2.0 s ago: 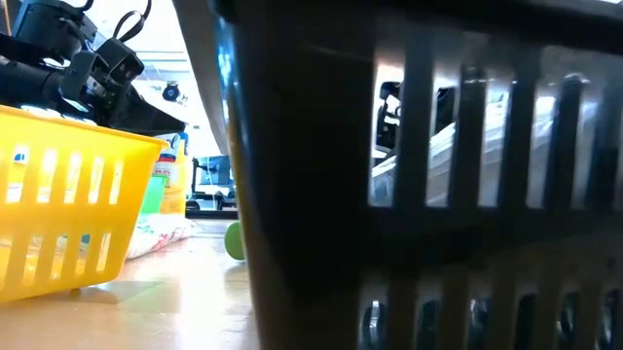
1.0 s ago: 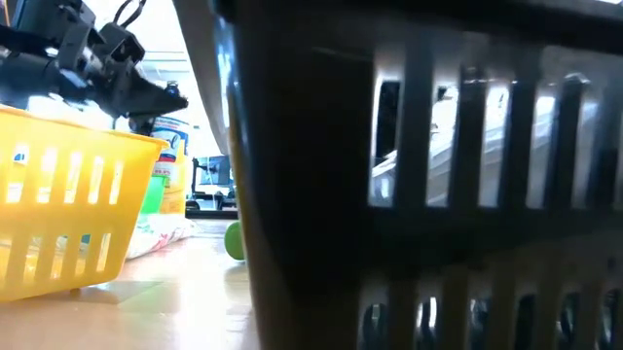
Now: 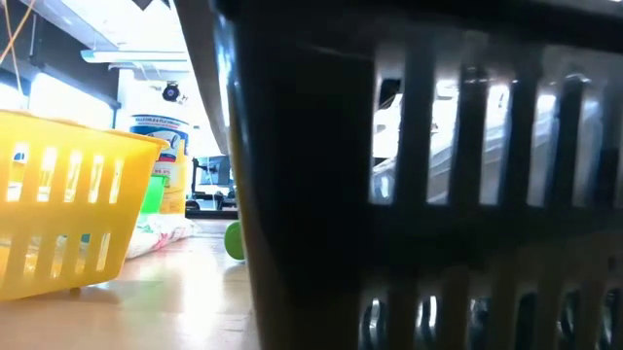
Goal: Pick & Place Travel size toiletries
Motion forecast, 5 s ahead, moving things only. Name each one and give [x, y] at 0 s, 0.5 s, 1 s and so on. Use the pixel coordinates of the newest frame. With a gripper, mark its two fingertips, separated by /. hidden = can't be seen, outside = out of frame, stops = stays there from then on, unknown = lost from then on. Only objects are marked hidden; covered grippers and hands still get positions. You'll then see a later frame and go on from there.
white toiletry in clear wrapper: hidden hidden hidden hidden [122, 17] hidden hidden [27, 5] [60, 51] [58, 68] hidden
robot's left gripper: [304, 111]/[303, 116] [315, 145]/[315, 155] [319, 147]/[319, 149] [315, 150]/[314, 150] [267, 64]/[266, 63] outside outside outside outside outside outside
robot's right gripper: [338, 149]/[338, 149] [328, 141]/[328, 141] [323, 136]/[323, 136] [332, 96]/[330, 98] [391, 39]/[384, 51] [391, 69]/[386, 78] [401, 49]/[392, 59] outside [466, 6]/[465, 7] [466, 6]/[465, 7] [461, 13]/[461, 13]

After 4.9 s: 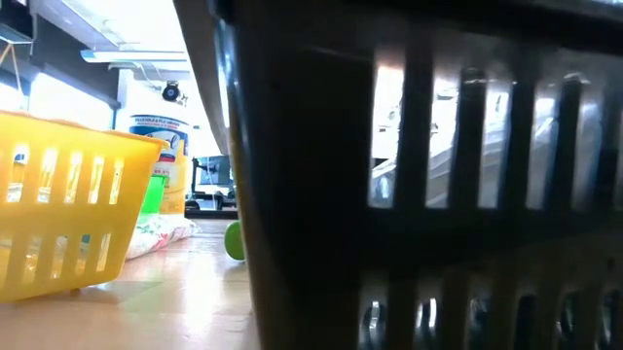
robot's left gripper: outside outside outside outside outside outside outside outside outside [163, 10]/[163, 9] [163, 10]/[163, 9]
robot's right gripper: [467, 7]/[466, 8] outside outside outside outside outside outside outside [228, 0]/[227, 3] outside outside

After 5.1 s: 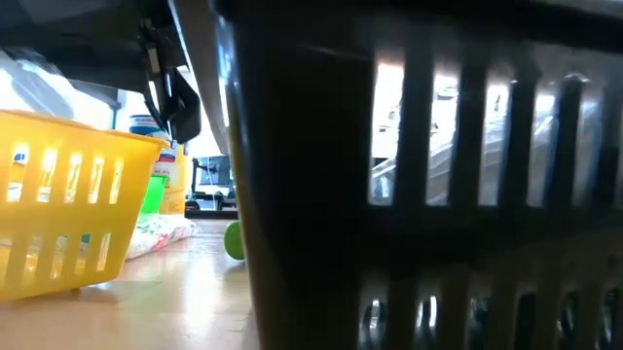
white toiletry in clear wrapper: [34, 95] [48, 122] [54, 189] stops
robot's left gripper: [163, 8]/[163, 7] [163, 8]/[163, 7] [164, 9]/[163, 9] [163, 14]/[162, 14] [161, 14]/[161, 13] [142, 26]/[140, 25] [56, 41]/[50, 38] outside outside outside outside
robot's right gripper: outside outside outside outside outside outside [459, 33]/[459, 33] stops

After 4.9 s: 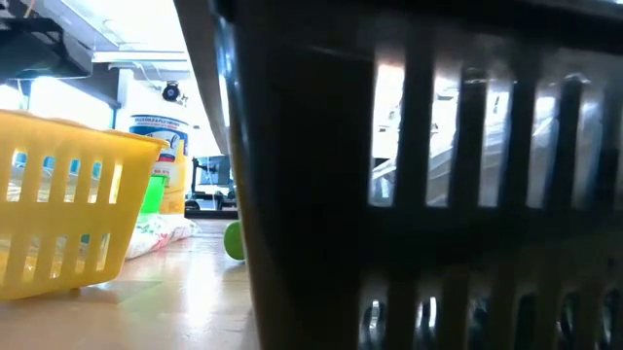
yellow plastic basket: [68, 201] [61, 201] [46, 202] [52, 202] stops
white toiletry in clear wrapper: [54, 189] [46, 192] [25, 201] [29, 206] stops
robot's left gripper: outside outside outside outside outside outside [186, 11]/[186, 11] [172, 70]/[172, 70] [156, 79]/[156, 79] [149, 75]/[149, 75] [149, 75]/[149, 75]
robot's right gripper: [457, 33]/[457, 33] [457, 33]/[457, 33] [457, 33]/[457, 33] [457, 33]/[457, 33] [457, 33]/[457, 33] [456, 38]/[456, 38] [454, 41]/[454, 42] [451, 60]/[451, 60] [455, 54]/[455, 54] [456, 53]/[456, 53] [445, 78]/[445, 78]

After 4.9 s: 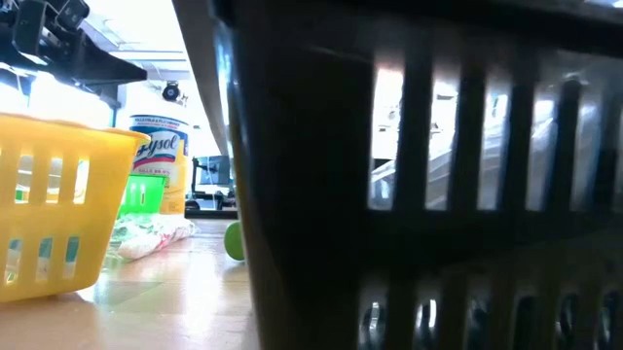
robot's left gripper: [149, 75]/[149, 75] [149, 74]/[149, 74] [151, 59]/[151, 59] stops
robot's right gripper: [448, 75]/[448, 75] [441, 65]/[441, 65] [445, 46]/[445, 46] [459, 59]/[459, 59] [447, 99]/[447, 99] [479, 129]/[477, 130] [595, 90]/[552, 117] outside outside outside outside

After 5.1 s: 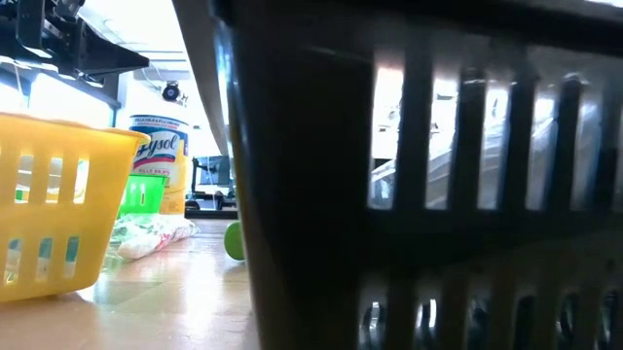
clear plastic toiletry packet: hidden hidden hidden hidden hidden hidden [482, 105] [465, 111] [448, 117] stops
robot's right gripper: outside outside [560, 33]/[560, 33] outside outside [553, 1]/[552, 1] outside/[546, 2] outside outside outside [486, 4]/[486, 4]

